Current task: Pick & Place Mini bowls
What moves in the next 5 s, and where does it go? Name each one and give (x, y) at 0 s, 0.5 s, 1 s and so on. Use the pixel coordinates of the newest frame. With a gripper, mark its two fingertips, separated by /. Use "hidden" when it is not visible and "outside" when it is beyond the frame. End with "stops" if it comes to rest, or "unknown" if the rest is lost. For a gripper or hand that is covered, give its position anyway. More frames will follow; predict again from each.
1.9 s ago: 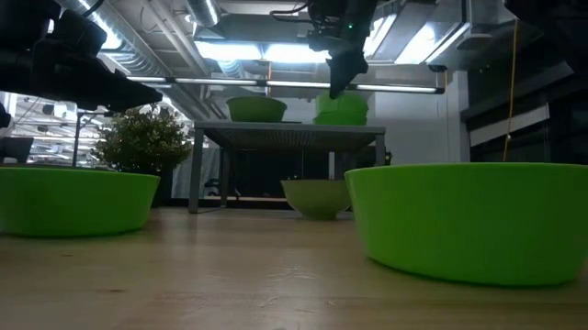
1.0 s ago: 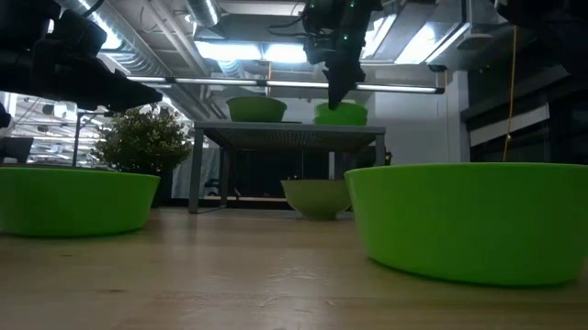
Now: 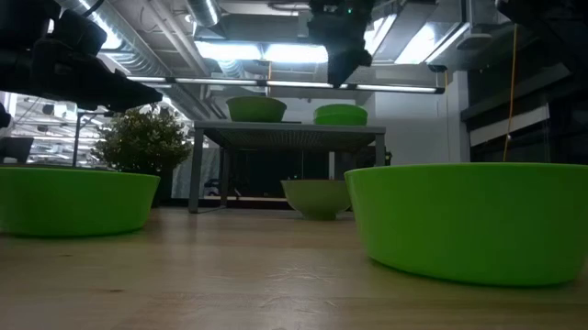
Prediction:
bright green flat-bottomed bowl: (73, 202) (73, 202) (73, 202) (73, 202) (73, 202) (73, 202) (73, 202) (73, 202) (74, 196) (75, 170) (110, 71)
robot's left gripper: (161, 99)/(155, 96) (161, 97)/(155, 97) (165, 76)/(159, 70) (164, 39)/(158, 21) (165, 23)/(158, 2) outside (51, 61)/(30, 25) (39, 167)/(18, 153) (62, 168)/(41, 163) (46, 195)/(43, 195) outside
robot's right gripper: (331, 83)/(335, 87) (333, 51)/(336, 59) outside/(344, 13) outside outside outside outside outside outside outside outside

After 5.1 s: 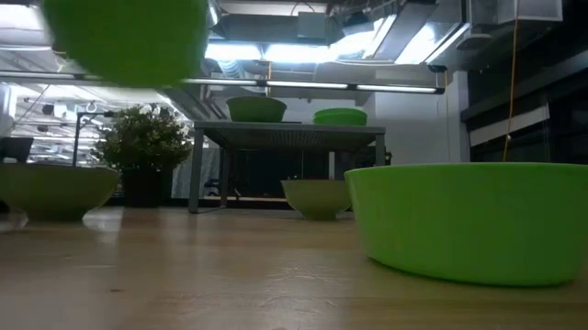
bright green flat-bottomed bowl: (127, 29) hidden hidden hidden hidden (309, 29) (310, 49) (334, 73) (340, 91) (337, 109) (340, 111)
robot's left gripper: outside outside outside outside outside outside outside (247, 1)/outside (241, 26)/(245, 12) (238, 32)/(243, 21) (237, 34)/(242, 24)
robot's right gripper: outside outside outside outside outside (311, 1)/(311, 2) (296, 40)/(296, 41) (315, 66)/(316, 66) (321, 88)/(321, 88) (319, 109)/(320, 109) (321, 111)/(325, 111)

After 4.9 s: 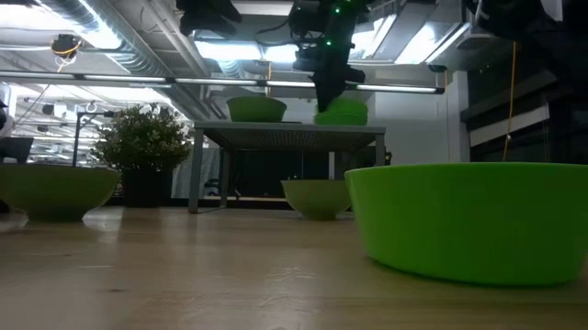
olive green footed bowl: (55, 191) (55, 191) (55, 191) (55, 191) (55, 191) (55, 191) (55, 191) (55, 191) (55, 191) (58, 191) (71, 192)
robot's left gripper: (237, 33)/(242, 23) (237, 34)/(242, 24) (237, 34)/(242, 24) (237, 34)/(242, 25) (247, 14)/(251, 1) (215, 13)/outside (140, 61)/(135, 48) (111, 99)/(96, 94) (46, 141)/(26, 139) (18, 167)/outside (45, 174)/(27, 178)
robot's right gripper: (322, 111)/(325, 111) (317, 106)/(325, 107) (326, 91)/(329, 92) (323, 102)/(324, 102) (319, 50)/(320, 52) (345, 13)/(344, 16) (370, 33)/(369, 34) (372, 47)/(372, 48) (374, 30)/(374, 30) (365, 25)/(364, 28) (364, 25)/(364, 28)

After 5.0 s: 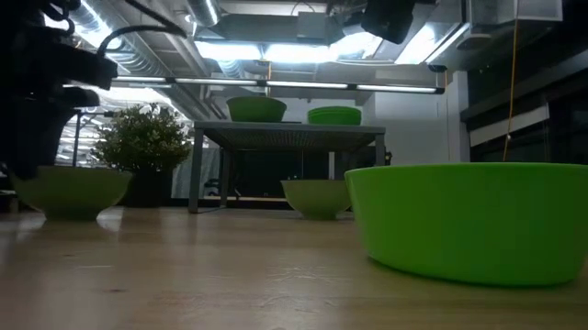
olive green footed bowl: (71, 192) (77, 190) (74, 152) (143, 95) (211, 38) (237, 34) (250, 49) (253, 71) (252, 90) (255, 93) (253, 102)
robot's left gripper: (45, 174)/(27, 178) (44, 172)/(44, 173) (55, 114)/(55, 114) (112, 87)/(112, 87) outside outside (251, 29)/(251, 29) (252, 60)/(252, 60) (250, 79)/(250, 79) (252, 79)/(252, 80) (251, 90)/(251, 90)
robot's right gripper: (364, 25)/(364, 28) (364, 24)/(363, 28) (364, 24)/(363, 28) (359, 22)/(358, 26) (359, 22)/(358, 26) (359, 23)/(358, 26) (355, 29)/(354, 32) (355, 30)/(354, 32) (353, 32)/(353, 34) stops

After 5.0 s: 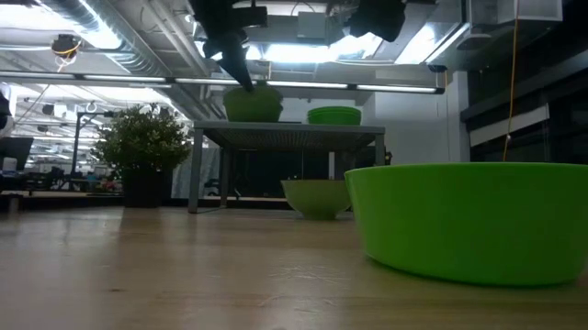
robot's left gripper: (251, 90)/(251, 90) (251, 88)/(251, 89) (256, 44)/(256, 42) outside outside outside outside outside outside outside outside
robot's right gripper: (353, 34)/(352, 36) (353, 35)/(353, 37) (354, 34)/(353, 37) (351, 27)/(351, 30) (362, 6)/(360, 19) outside outside stops

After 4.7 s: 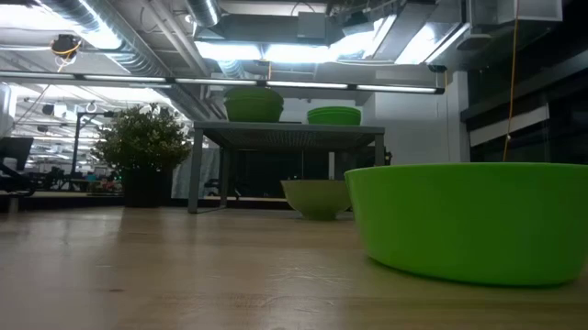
olive green footed bowl: hidden hidden hidden hidden (11, 163) (101, 85) (210, 19) (237, 25) (240, 41) (239, 47) (245, 60)
robot's left gripper: outside outside outside outside outside (145, 39)/(145, 39) outside outside (247, 23)/(247, 23) (244, 37)/(244, 37) (247, 58)/(247, 58)
robot's right gripper: outside outside outside outside outside outside outside (387, 13)/(382, 26) (359, 54)/(363, 59) (350, 69)/(355, 72) (349, 80)/(357, 81)

